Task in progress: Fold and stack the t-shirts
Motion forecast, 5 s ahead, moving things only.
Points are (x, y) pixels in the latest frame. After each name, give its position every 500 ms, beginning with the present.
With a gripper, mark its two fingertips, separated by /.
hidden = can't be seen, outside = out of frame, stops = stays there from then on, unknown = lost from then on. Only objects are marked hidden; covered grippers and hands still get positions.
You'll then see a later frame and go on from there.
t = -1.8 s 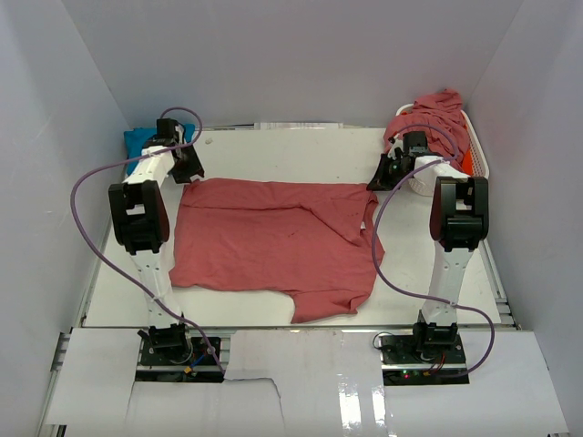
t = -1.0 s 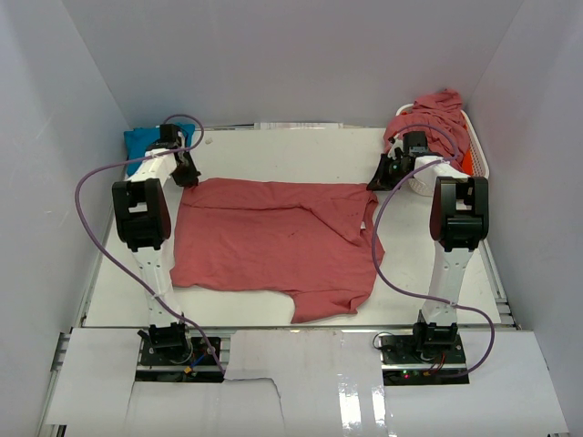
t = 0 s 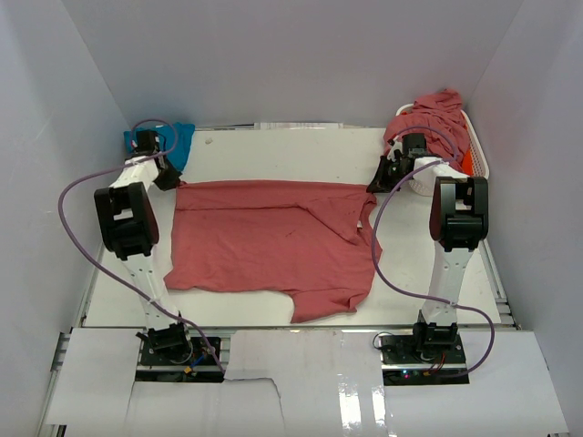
robot's left gripper: (176, 185)/(176, 185) (159, 170)/(175, 155) (170, 173)/(184, 160) (175, 187)/(189, 175) (178, 188)/(190, 178) (179, 188)/(188, 180) (177, 188)/(187, 179) (151, 173)/(166, 159) (205, 184)/(220, 173) (248, 191)/(263, 182) (267, 176)/(281, 168)
robot's right gripper: (369, 191)/(369, 191) (369, 191)/(369, 191) (369, 191)/(369, 191) (369, 191)/(369, 191) (369, 191)/(369, 191) (369, 182)/(369, 182) (368, 177)/(369, 177) (372, 166)/(386, 169) (335, 176)/(350, 176) (326, 193)/(339, 193) (321, 187)/(334, 186)

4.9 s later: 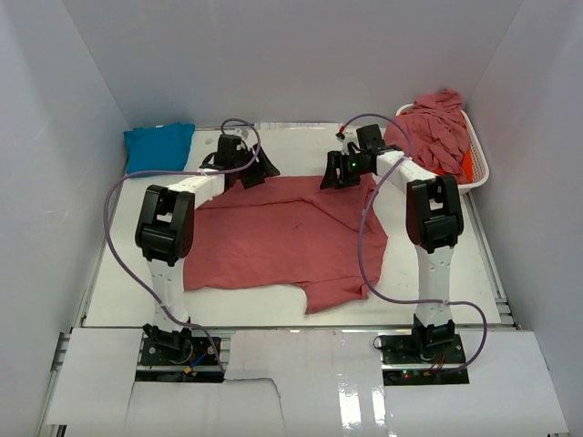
robot's left gripper: (265, 180)/(279, 172) (275, 179)/(289, 171) (288, 184)/(301, 176) (288, 185)/(302, 177) (289, 186)/(303, 178) (289, 186)/(303, 178) (290, 185)/(304, 177) (290, 185)/(304, 177) (288, 186)/(302, 179) (279, 186)/(293, 178) (264, 184)/(279, 175)
robot's right gripper: (321, 187)/(334, 187) (325, 189)/(331, 189) (328, 195)/(328, 195) (327, 205)/(327, 205) (318, 214)/(318, 214) (309, 220)/(310, 219) (305, 237)/(307, 235) (311, 229)/(321, 222) (330, 187)/(344, 183) (343, 179)/(358, 177) (358, 185)/(373, 185)

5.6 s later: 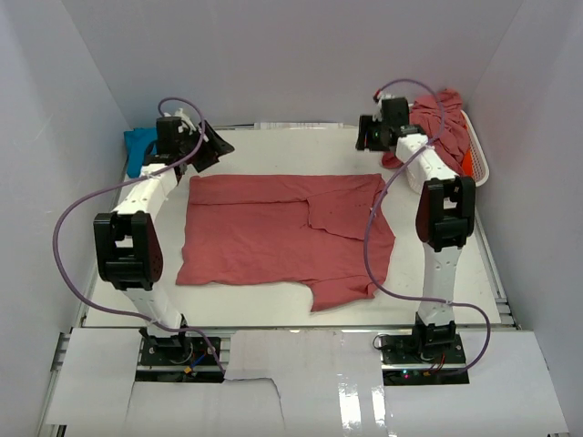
salmon red t-shirt: (289, 234) (289, 234) (289, 234) (289, 234) (289, 234) (289, 234) (289, 234) (289, 233) (290, 232) (291, 220) (292, 204)
robot's left gripper: (217, 159)/(232, 148) (189, 152)/(204, 132) (207, 195)/(225, 177) (212, 201)/(231, 184) (214, 203)/(233, 187) (214, 208)/(234, 192) (211, 218)/(234, 205) (202, 226)/(228, 219) (200, 227)/(226, 221) (206, 212)/(232, 207) (210, 196)/(234, 190)
robot's right gripper: (358, 146)/(374, 147) (358, 152)/(380, 155) (351, 186)/(372, 190) (347, 203)/(369, 207) (350, 205)/(372, 208) (350, 212)/(372, 214) (349, 211)/(371, 213) (350, 211)/(372, 213) (352, 209)/(375, 210) (351, 199)/(373, 199) (351, 180)/(373, 181)

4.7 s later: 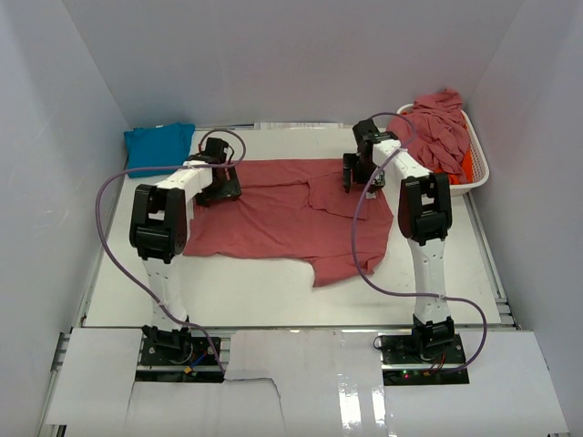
salmon red t-shirt: (291, 214) (292, 199) stops
robot's left gripper: (209, 205)/(234, 199) (209, 194)/(233, 187) (203, 171)/(228, 163) (204, 196)/(231, 184) (203, 244)/(230, 232) (203, 252)/(228, 237) (203, 242)/(228, 227) stops
robot's right gripper: (350, 192)/(372, 192) (352, 175)/(374, 177) (356, 156)/(379, 158) (367, 177)/(391, 182) (370, 250)/(393, 258) (365, 256)/(382, 264) (363, 246)/(379, 251) (369, 238)/(380, 241) (370, 241)/(378, 243) (366, 243)/(366, 243) (355, 238)/(355, 238)

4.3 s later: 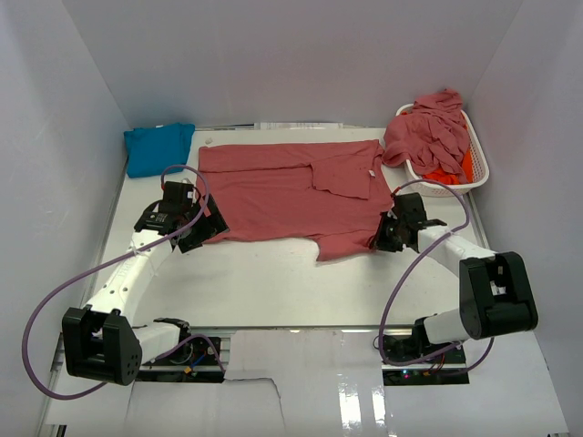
robot's left gripper: (202, 243)/(228, 229) (201, 241)/(227, 227) (201, 239)/(226, 225) (202, 239)/(227, 224) (203, 235)/(228, 221) (203, 235)/(229, 220) (204, 234)/(229, 220) (203, 233)/(228, 219) stops
robot's right gripper: (371, 246)/(371, 246) (355, 238)/(355, 238) (355, 241)/(355, 241) (359, 238)/(359, 238) (369, 198)/(379, 223) (380, 202)/(402, 221) (376, 242)/(402, 243) (367, 248)/(391, 242) (366, 246)/(385, 241) (366, 249)/(383, 245) (364, 251)/(377, 247)

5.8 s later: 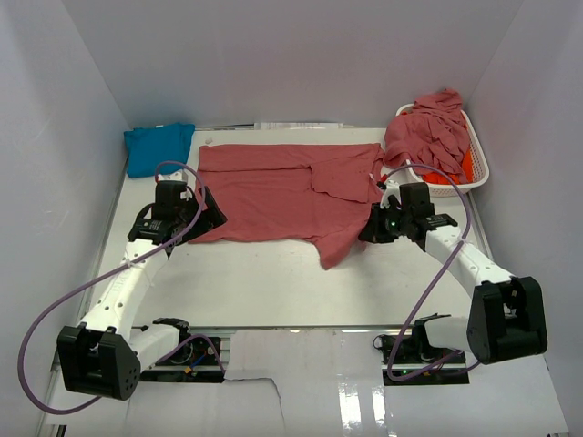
robot's left gripper: (199, 231)/(225, 218) (198, 232)/(224, 219) (197, 232)/(223, 219) (195, 235)/(221, 222) (188, 247)/(212, 228) (185, 253)/(209, 234) (183, 255)/(207, 236) (181, 256)/(205, 237) (181, 259)/(204, 239) (185, 256)/(205, 237) (183, 246)/(197, 228)
robot's right gripper: (360, 237)/(360, 237) (357, 261)/(357, 261) (359, 257)/(379, 265) (364, 268)/(385, 274) (358, 284)/(378, 288) (357, 282)/(370, 285) (360, 282)/(368, 284) (365, 285)/(365, 285) (362, 285)/(362, 285) stops

